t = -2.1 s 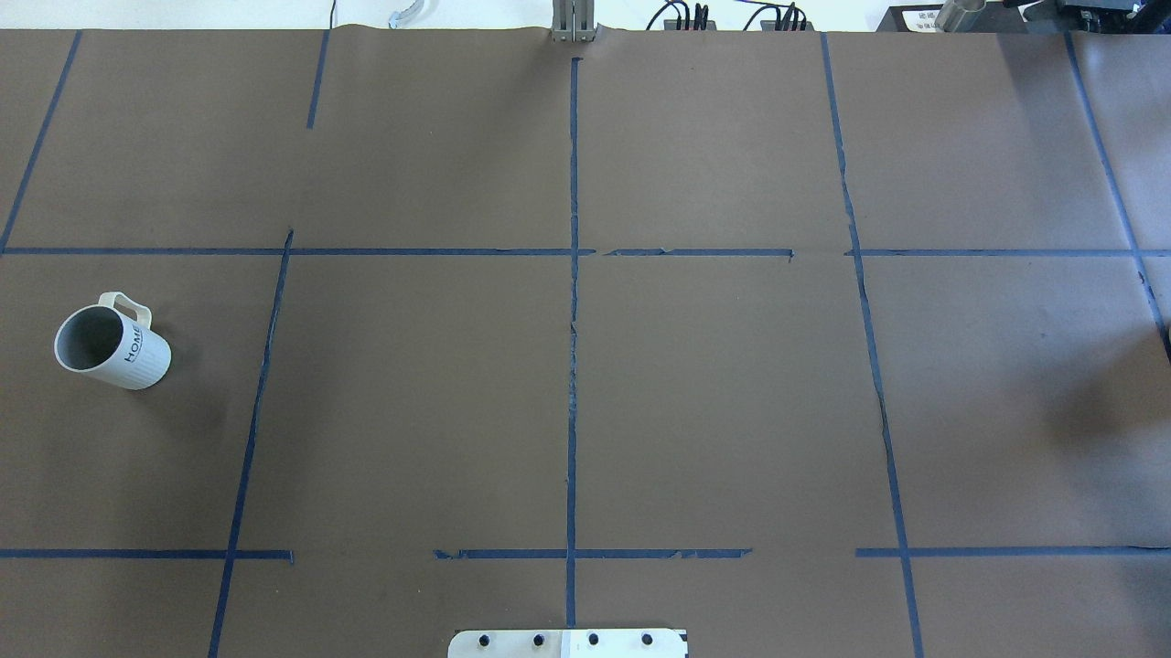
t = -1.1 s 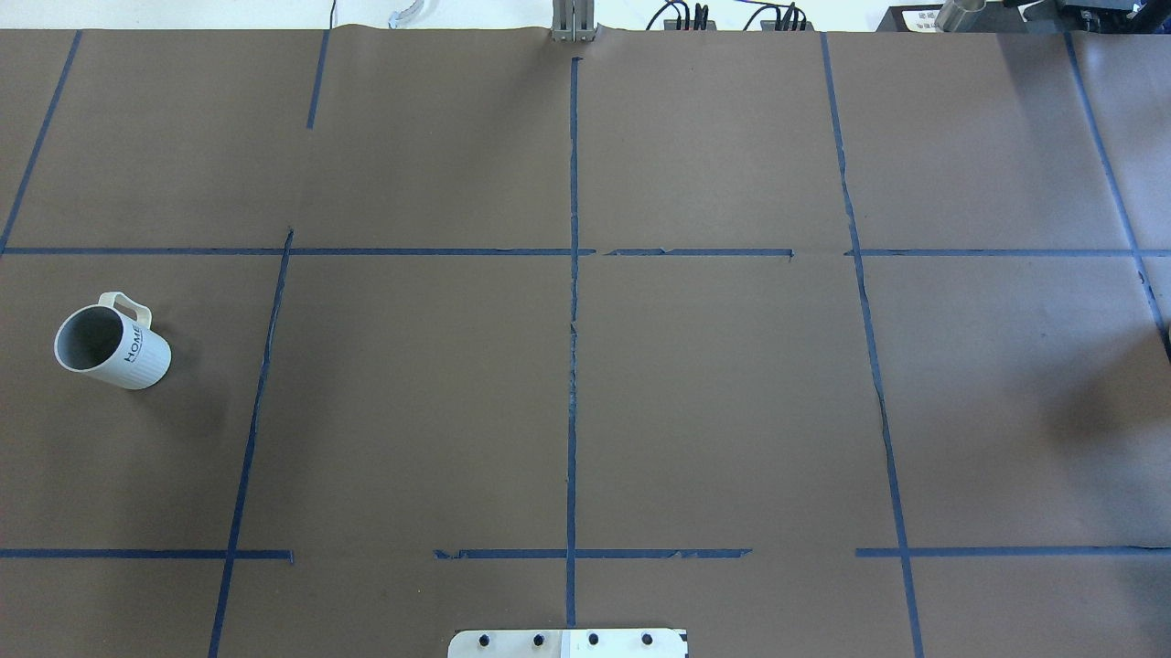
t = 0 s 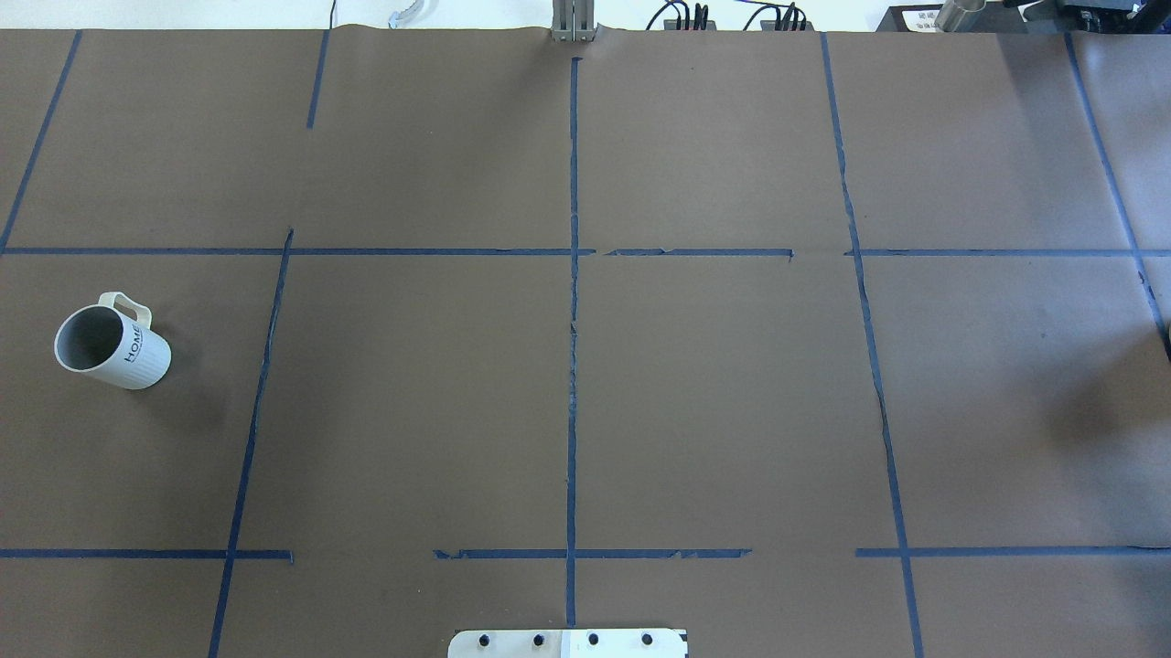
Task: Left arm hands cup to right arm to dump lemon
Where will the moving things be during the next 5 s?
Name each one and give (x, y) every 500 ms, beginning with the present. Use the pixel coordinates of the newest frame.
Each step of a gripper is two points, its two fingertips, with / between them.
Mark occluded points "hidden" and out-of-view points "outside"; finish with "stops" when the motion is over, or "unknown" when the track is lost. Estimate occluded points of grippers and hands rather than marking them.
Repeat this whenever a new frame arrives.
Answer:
white mug: (113, 344) (113, 344) (113, 344) (115, 343) (122, 336) (130, 330) (216, 304) (353, 268) (424, 261) (497, 221) (556, 197)
robot's left gripper: outside outside outside/(36, 339) (11, 352)/(82, 353) (53, 337)/(108, 338) (90, 332)/(94, 332) (166, 276)/(169, 276) (320, 267)/(324, 267) (404, 245)/(408, 245) (476, 205)/(480, 205) (518, 198)/(523, 197)
robot's right gripper: outside outside outside outside outside outside outside (1111, 265)/(1169, 246) (994, 242)/(1061, 216) (822, 256)/(893, 234) (677, 295)/(755, 267)

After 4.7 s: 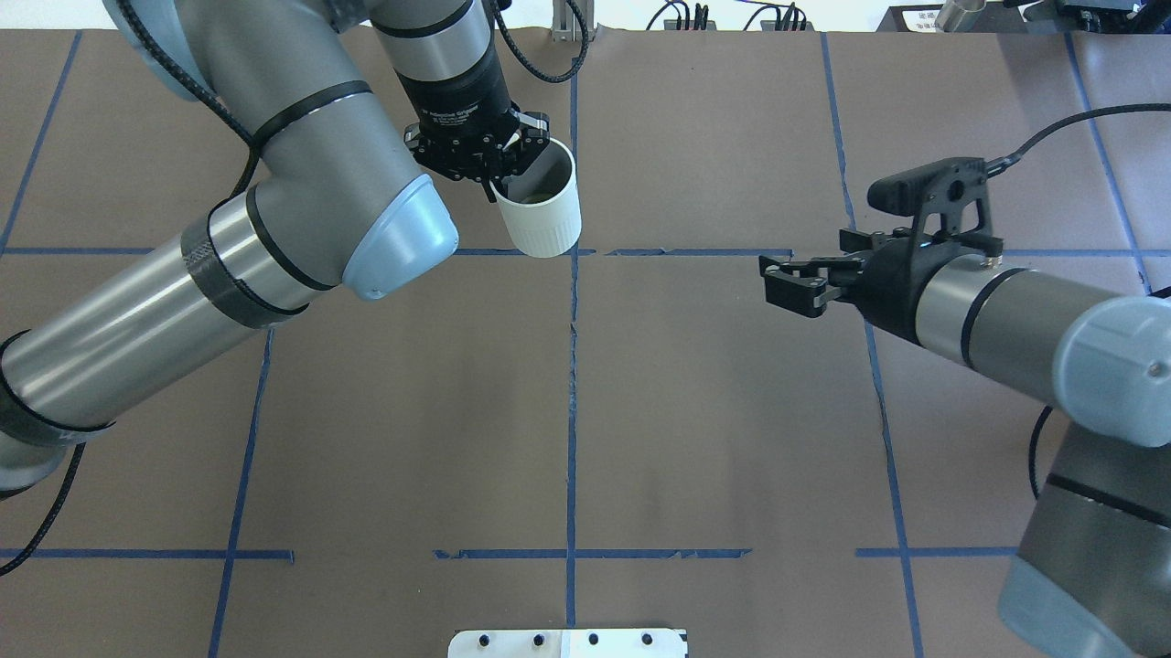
white mug: (540, 197) (568, 196) (591, 202) (604, 224) (614, 247) (614, 269) (607, 288) (601, 321) (607, 330) stops
robot's left gripper: (498, 197)/(503, 197) (530, 198)/(534, 197) (559, 228)/(564, 226) (568, 240)/(572, 238) (571, 256)/(576, 255) (569, 276)/(573, 275) (552, 316)/(556, 315) (559, 334)/(564, 333) (565, 344)/(570, 343) (565, 346)/(572, 344) (546, 348)/(592, 339)
robot's right gripper: (758, 266)/(831, 241) (635, 313)/(715, 284) (608, 311)/(691, 284) (603, 312)/(688, 283) (584, 348)/(667, 311) (575, 369)/(656, 326) (573, 361)/(656, 318) stops

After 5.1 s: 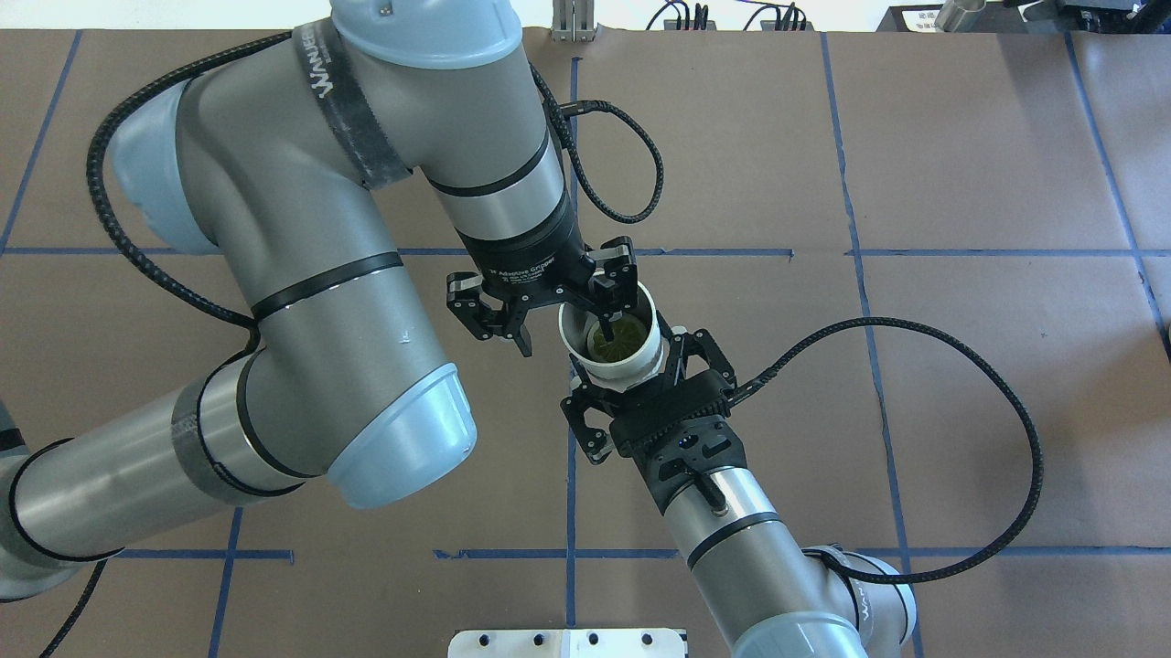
white mug: (613, 334) (619, 328) (689, 303) (808, 278) (961, 260) (1071, 250) (1145, 258) (1167, 271) hidden hidden hidden
yellow-green lemon: (617, 340) (623, 334) (688, 317) (795, 294) hidden hidden hidden hidden hidden hidden hidden
robot's left gripper: (534, 348)/(602, 334) (488, 317)/(589, 294) (420, 267)/(519, 238) (341, 247)/(436, 219) (266, 225)/(360, 207) (198, 195)/(292, 188) (171, 188)/(264, 185) (169, 187)/(262, 184) stops
robot's right gripper: (579, 354)/(652, 316) (603, 343)/(674, 308) (653, 319)/(726, 296) (768, 295)/(839, 284) (900, 277)/(962, 278) (1005, 263)/(1057, 272) (1104, 262)/(1137, 279) outside outside outside outside

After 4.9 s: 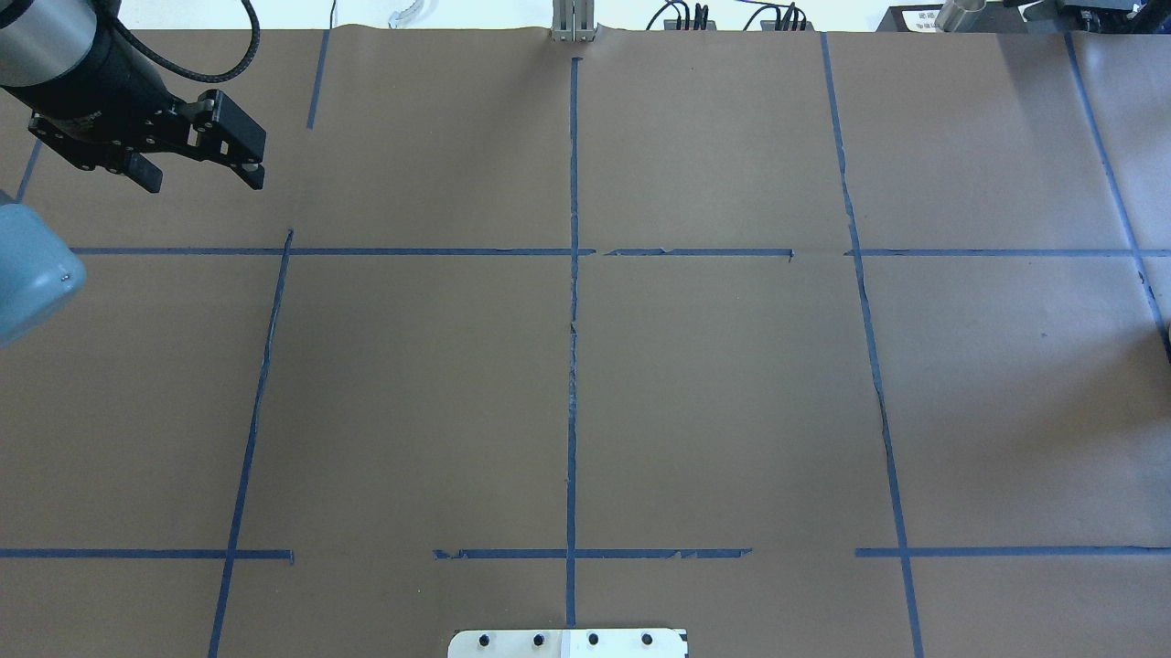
robot's left gripper: (163, 184)/(258, 181) (157, 178)/(252, 175) (150, 172)/(246, 169) (141, 166)/(238, 164) (133, 162)/(233, 161) (122, 154)/(225, 154) (118, 142)/(223, 143) stops
robot's right gripper: outside outside outside outside outside outside outside outside outside outside outside/(1159, 221)

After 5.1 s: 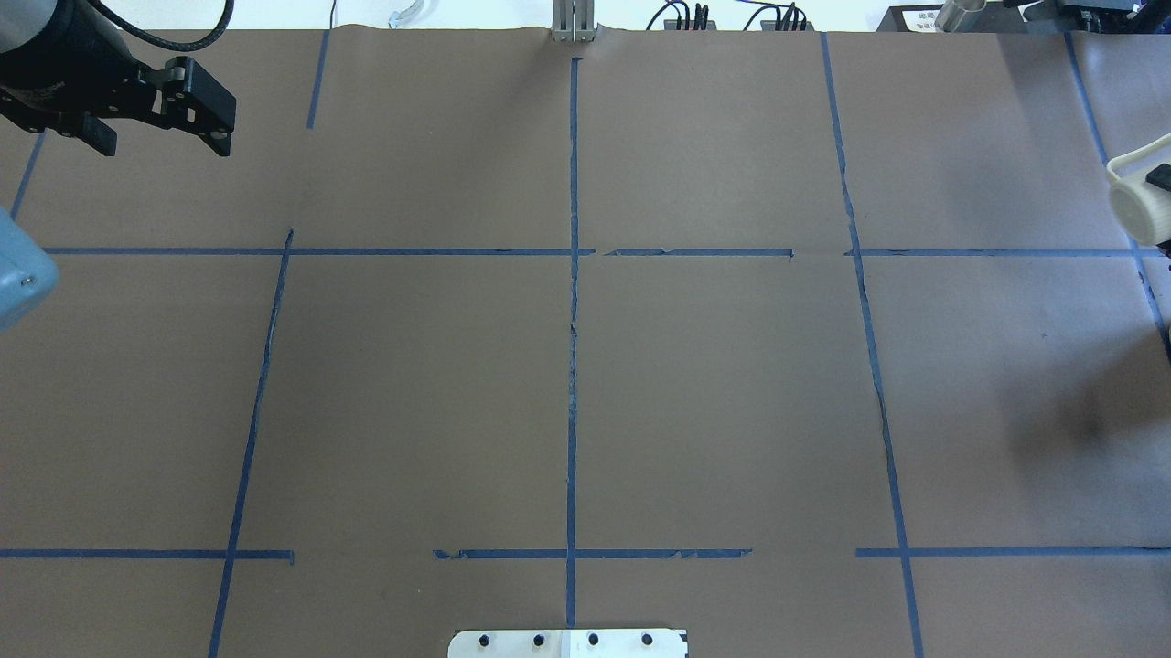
white mug: (1160, 188) (1048, 189) (902, 194) (763, 255) (677, 288) (610, 312) (602, 306) (595, 300) stops
robot's left gripper: (117, 146)/(223, 147) (140, 156)/(244, 156) (229, 169)/(328, 165) (368, 171)/(461, 160) (463, 205)/(549, 189) (507, 256)/(588, 239) (518, 281)/(590, 268) (524, 295)/(589, 285) (534, 299)/(575, 292) (548, 294)/(554, 293) (550, 291)/(554, 291)
robot's right gripper: (1150, 171)/(1138, 218) (999, 192)/(1031, 213) (848, 215)/(900, 224) (680, 291)/(744, 291) (603, 328)/(670, 324) (568, 324)/(636, 320) (559, 315)/(627, 313) (552, 298)/(622, 296) (550, 296)/(620, 295) (551, 303)/(622, 301) (542, 315)/(618, 313)

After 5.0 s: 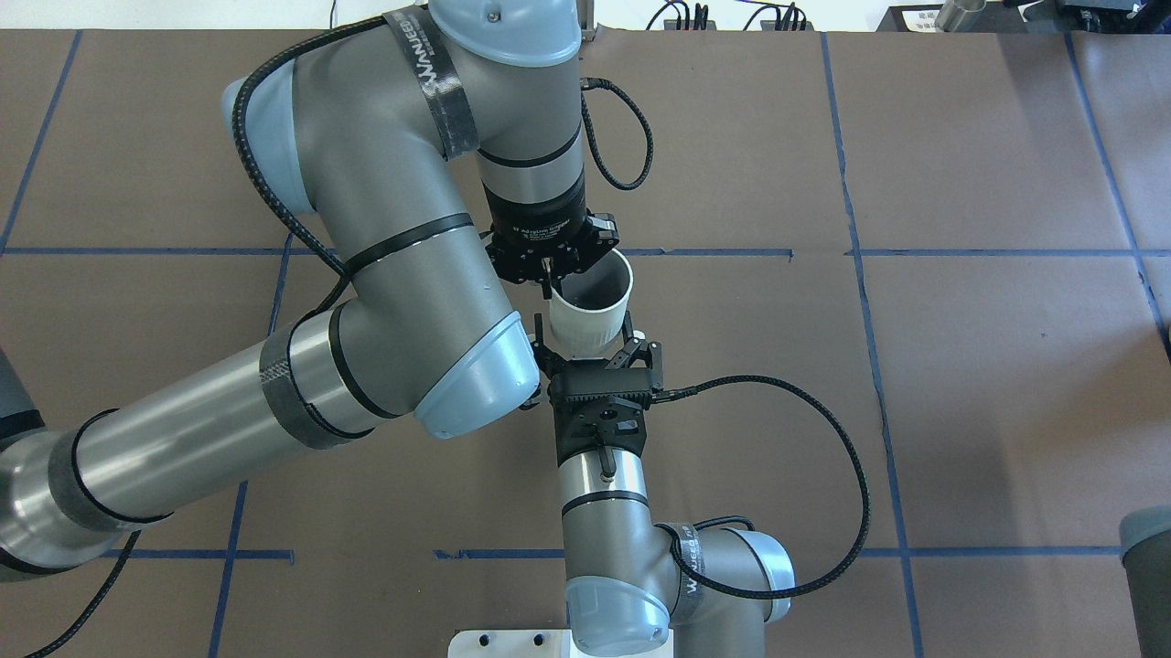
white mug: (589, 300) (591, 282) (500, 244) (328, 236) (179, 271) (143, 302) (155, 315) (165, 325) stops
robot's left gripper: (550, 291)/(554, 291) (550, 281)/(554, 280) (480, 234)/(484, 233) (277, 222)/(281, 222) (124, 251)/(127, 252) (103, 295)/(106, 295) (117, 307)/(120, 308) (127, 302)/(135, 304) (97, 283)/(154, 295) outside/(52, 239) outside
robot's right gripper: (542, 315)/(618, 313) (558, 340)/(634, 335) (572, 357)/(646, 350) (634, 329)/(710, 319) (727, 289)/(802, 272) (844, 274)/(918, 249) (1006, 295)/(1075, 267) (1081, 300)/(1148, 274) (1107, 300)/outside outside outside

